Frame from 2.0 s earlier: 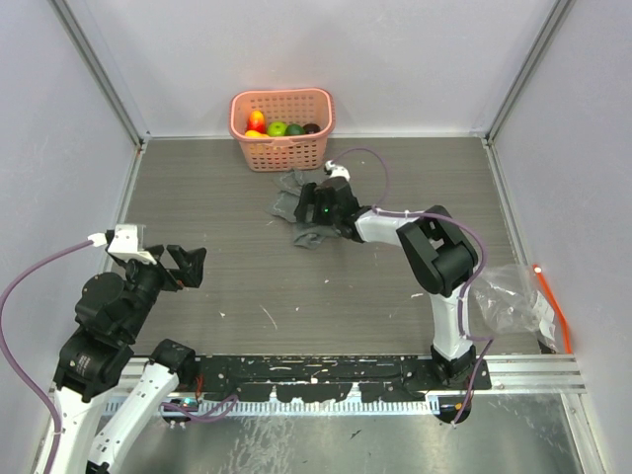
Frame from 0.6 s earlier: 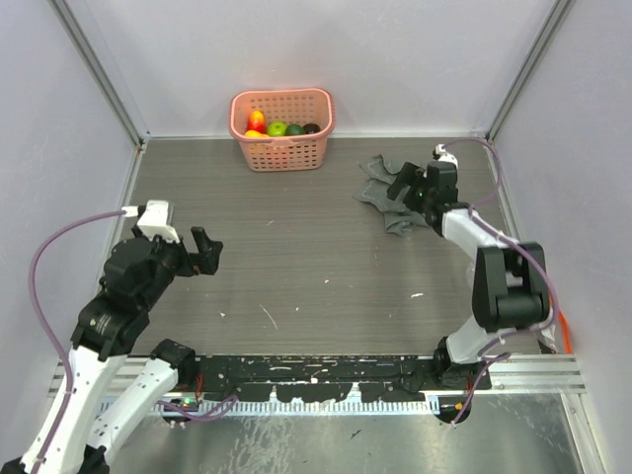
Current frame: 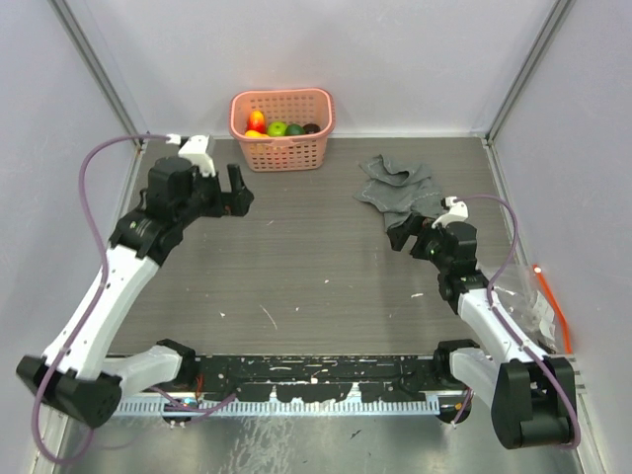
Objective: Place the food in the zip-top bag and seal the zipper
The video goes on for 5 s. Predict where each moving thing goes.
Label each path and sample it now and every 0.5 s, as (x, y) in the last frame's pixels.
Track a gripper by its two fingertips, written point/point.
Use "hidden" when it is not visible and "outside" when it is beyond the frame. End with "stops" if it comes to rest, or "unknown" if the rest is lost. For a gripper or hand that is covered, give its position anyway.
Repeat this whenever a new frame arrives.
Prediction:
pink plastic basket of fruit: (282, 128) (282, 128) (282, 128) (284, 131) (285, 138) (249, 165) (226, 182) (199, 196) stops
robot's left gripper: (215, 193)/(252, 194) (245, 143)/(279, 148) (252, 125)/(281, 137) (261, 146)/(284, 160) (266, 170)/(277, 176) (258, 180)/(261, 181) (238, 202)/(242, 204) (212, 219)/(222, 222) (186, 214)/(222, 220) (170, 240)/(210, 239) (184, 245)/(223, 248)
robot's right gripper: (390, 231)/(418, 236) (391, 234)/(419, 238) (391, 235)/(419, 239) (390, 236)/(418, 240) (391, 235)/(419, 238) (390, 234)/(417, 238) (386, 233)/(413, 236) (384, 235)/(410, 237) (390, 227)/(417, 233) (426, 231)/(459, 247) (464, 250)/(494, 271)

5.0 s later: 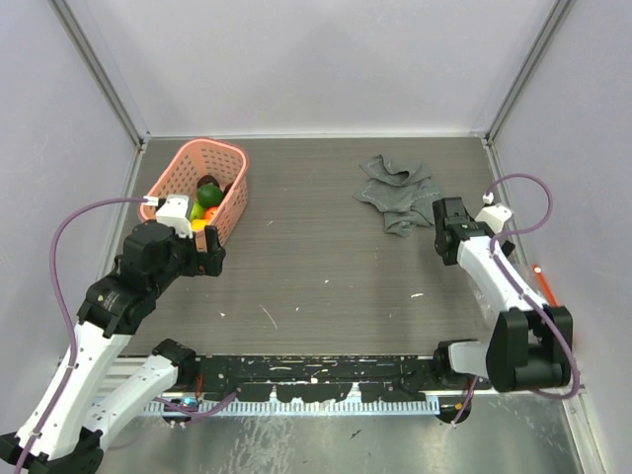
clear zip-top bag with orange zipper: (517, 302) (504, 287) (490, 271) (475, 256) (400, 218) (356, 211) (317, 220) (307, 225) (309, 223) (308, 222) (317, 229)
robot's left gripper: (185, 245)/(224, 249) (190, 246)/(228, 251) (195, 247)/(232, 253) (214, 251)/(248, 254) (229, 251)/(258, 249) (249, 239)/(274, 231) (266, 232)/(285, 219) (284, 224)/(286, 222) (286, 221)/(287, 221) (292, 227)/(293, 228) (297, 239)/(297, 240)
robot's right gripper: (466, 253)/(495, 274) (471, 271)/(489, 285) (479, 275)/(480, 275) (435, 248)/(436, 248) (378, 233)/(379, 233) (341, 241)/(341, 241) (321, 252)/(322, 251) (319, 256)/(319, 256) (315, 265)/(332, 249) (320, 241)/(349, 229) (345, 215)/(371, 218)

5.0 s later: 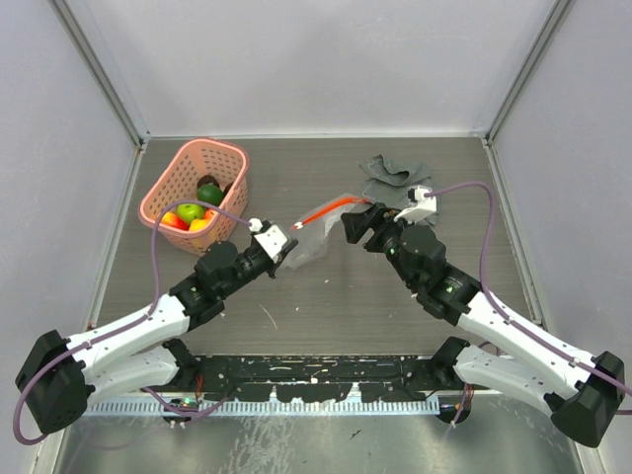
clear zip-top bag with orange zipper: (318, 230) (319, 231) (320, 231) (320, 233) (321, 235) (322, 238) (322, 240) (322, 241) (327, 246) stops
robot's left gripper: (297, 240)/(297, 240) (297, 239)/(298, 240) (298, 241)/(298, 241) (300, 243)/(300, 243) (301, 244)/(302, 245) (301, 245)/(302, 245) (305, 249)/(306, 250) (307, 251)/(309, 254) (306, 252)/(307, 253) (303, 243)/(304, 243) (304, 252)/(305, 253)
robot's right gripper: (343, 214)/(368, 218) (329, 221)/(351, 225) (330, 219)/(350, 223) (335, 217)/(353, 224) (340, 213)/(356, 221) (341, 219)/(351, 225) (341, 219)/(349, 224) (342, 206)/(343, 206) (344, 216)/(360, 214) (350, 248)/(374, 227) (342, 248)/(358, 226)

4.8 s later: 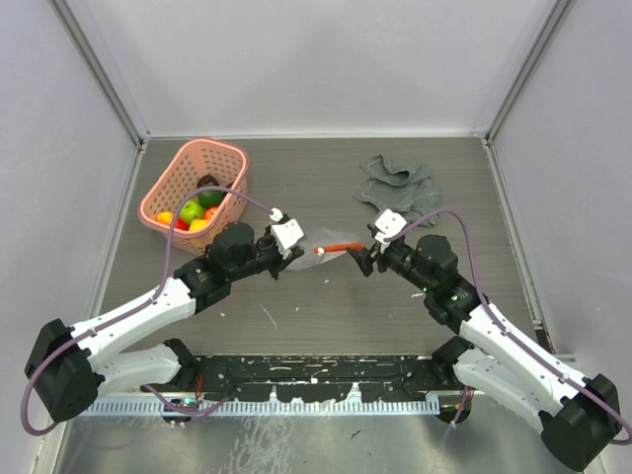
clear zip-top bag with orange zipper: (323, 248) (324, 249) (326, 250) (327, 251) (327, 252) (325, 253) (323, 255) (304, 259) (309, 221) (301, 221) (299, 226)
robot's left gripper: (303, 250)/(304, 251) (305, 253)/(305, 254) (306, 255)/(306, 256) (307, 257)/(308, 258) (308, 258)/(308, 259) (308, 260)/(309, 261) (309, 261)/(309, 262) (288, 231)/(304, 246) (255, 219)/(284, 228) (289, 235)/(315, 238) (300, 241)/(321, 240)
robot's right gripper: (348, 247)/(367, 225) (344, 259)/(359, 235) (341, 258)/(355, 235) (346, 247)/(357, 231) (348, 257)/(362, 236) (343, 269)/(353, 248) (345, 257)/(346, 256) (340, 250)/(341, 250) (349, 228)/(350, 228) (334, 235)/(335, 235) (325, 241)/(325, 241)

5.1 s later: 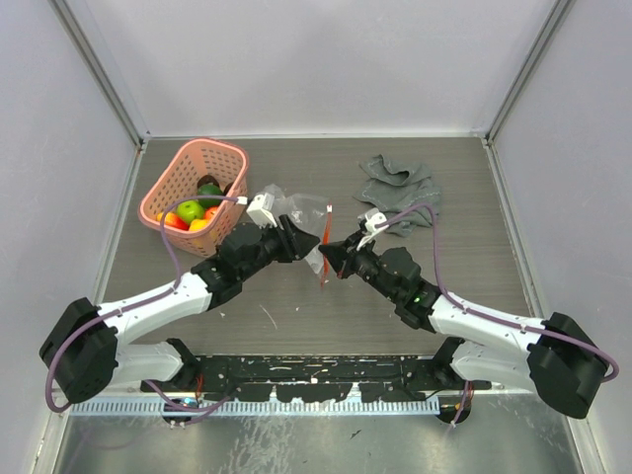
clear zip-top bag with orange zipper: (299, 227) (304, 234) (303, 231) (305, 235) (310, 240) (315, 233) (334, 226) (325, 231) (324, 234) (330, 234) (325, 230)
robot's left gripper: (308, 238)/(318, 238) (314, 241)/(315, 241) (312, 240)/(312, 240) (315, 243)/(315, 243) (318, 248)/(318, 248) (305, 248)/(314, 249) (310, 251)/(328, 255) (306, 249)/(326, 253) (309, 253)/(325, 256) (316, 253)/(317, 254) (308, 248)/(309, 249)
robot's right gripper: (321, 246)/(321, 245) (327, 248)/(328, 248) (333, 251)/(337, 249) (328, 254)/(336, 249) (332, 251)/(333, 250) (342, 244)/(343, 244) (335, 243)/(336, 243) (327, 251)/(328, 251) (326, 250)/(326, 250) (342, 247)/(343, 247) (355, 242)/(358, 241)

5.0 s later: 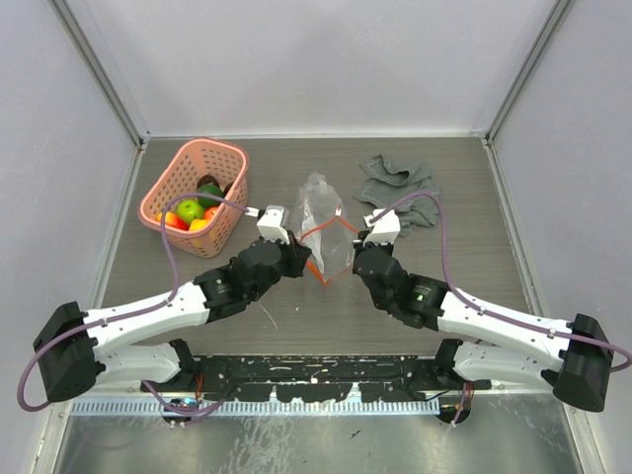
clear zip-top bag with orange zipper: (325, 230) (309, 235) (305, 233) (312, 231) (320, 229) (318, 227) (312, 225) (310, 223) (315, 223) (321, 229) (330, 234)
robot's left gripper: (308, 248)/(309, 248) (315, 254)/(316, 254) (312, 249)/(313, 249) (303, 256)/(304, 256) (313, 252)/(315, 252) (306, 242)/(327, 240) (295, 222)/(304, 220) (292, 219)/(293, 219) (300, 220)/(300, 220) (289, 227)/(298, 223) (242, 208)/(265, 203)
robot's right gripper: (357, 241)/(359, 241) (322, 246)/(339, 244) (321, 253)/(330, 252) (357, 232)/(358, 232) (365, 224)/(366, 224) (358, 217)/(359, 217) (337, 224)/(338, 224) (327, 234)/(338, 228) (337, 242)/(344, 239) (347, 233)/(348, 233) (360, 234)/(361, 234)

